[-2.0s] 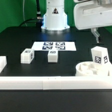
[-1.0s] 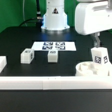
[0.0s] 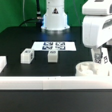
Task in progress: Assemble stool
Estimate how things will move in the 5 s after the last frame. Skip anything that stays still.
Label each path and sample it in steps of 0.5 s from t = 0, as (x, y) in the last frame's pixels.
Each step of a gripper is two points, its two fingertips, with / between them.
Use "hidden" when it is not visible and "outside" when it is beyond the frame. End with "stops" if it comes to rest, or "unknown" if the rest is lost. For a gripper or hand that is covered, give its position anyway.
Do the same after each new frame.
white stool leg with tags: (101, 59) (98, 59) (99, 59) (100, 59) (103, 59) (103, 59) (104, 60) (105, 60) (104, 60) stops
round white stool seat: (92, 71) (89, 71) (89, 71) (89, 71) (92, 72) (92, 72) (92, 71) (91, 71) (90, 68) stops
gripper: (100, 57)/(108, 50) (99, 58)/(105, 54) (97, 58)/(102, 55) (96, 58)/(106, 56) (98, 57)/(110, 57) (98, 56)/(109, 57) (101, 56)/(108, 58) (104, 55)/(107, 58) (107, 56)/(103, 58) (108, 54)/(101, 57) (102, 38)/(96, 40)

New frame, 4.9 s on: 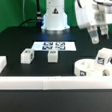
gripper: (104, 40)/(98, 43) (100, 38)/(95, 40) (81, 40)/(79, 40) (78, 39)/(78, 40) (66, 40)/(65, 39) (60, 40)/(71, 40) (58, 41)/(75, 41) (54, 45)/(75, 45) (43, 49)/(62, 49) (44, 52)/(62, 51) (43, 49)/(61, 49)

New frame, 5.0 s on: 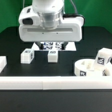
white stool leg with tags: (53, 55) (53, 55) (53, 55) hidden hidden hidden (60, 41) (63, 42) (63, 46) (67, 46) (74, 47)
gripper: (43, 49)/(61, 49) (44, 51)/(61, 50) (43, 54)/(60, 54) (44, 57)/(61, 57) (47, 58)/(59, 58) (49, 56)/(58, 56) (55, 43)/(65, 43) (58, 44)/(69, 44) (57, 46)/(68, 46) (63, 41)/(75, 40) (66, 41)/(78, 41)

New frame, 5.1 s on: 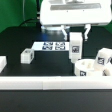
white stool leg with tags: (76, 47) (82, 48) (83, 50) (83, 54) (84, 55) (82, 55) stops
gripper: (69, 41)/(81, 41) (74, 41)/(86, 41) (79, 44)/(91, 43) (79, 47)/(90, 47) (79, 49)/(90, 49) (74, 50)/(94, 50) (71, 43)/(93, 43) (71, 42)/(93, 41) (71, 45)/(92, 44) (68, 45)/(89, 44) (67, 45)/(88, 45)

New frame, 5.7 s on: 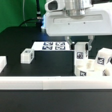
white stool leg with tags: (81, 55) (82, 55) (83, 56) (84, 56) (83, 57) (83, 57) stops
gripper: (73, 49)/(87, 50) (75, 49)/(86, 50) (77, 49)/(84, 51) (81, 49)/(84, 51) (82, 49)/(79, 52) (85, 48)/(78, 52) (91, 42)/(87, 47) (88, 43)/(95, 47) (87, 45)/(104, 45) (81, 47)/(102, 45) (74, 50)/(95, 47)

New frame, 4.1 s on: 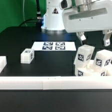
white stool leg with tags: (102, 61) (102, 61) (102, 61) (102, 61) (102, 61) (102, 61) (102, 61) (103, 61) (104, 62) stops
white stool leg with tags: (84, 57) (84, 57) (84, 57) (84, 57) (83, 57) (83, 57) (82, 58) (81, 58) (81, 59) (81, 59) (80, 59)
gripper: (87, 45)/(104, 45) (78, 47)/(100, 45) (74, 50)/(94, 47) (74, 53)/(91, 49) (76, 54)/(89, 50) (79, 53)/(86, 51) (78, 53)/(89, 52) (77, 53)/(88, 53) (77, 53)/(86, 54) (80, 53)/(84, 55) (81, 53)/(81, 55)

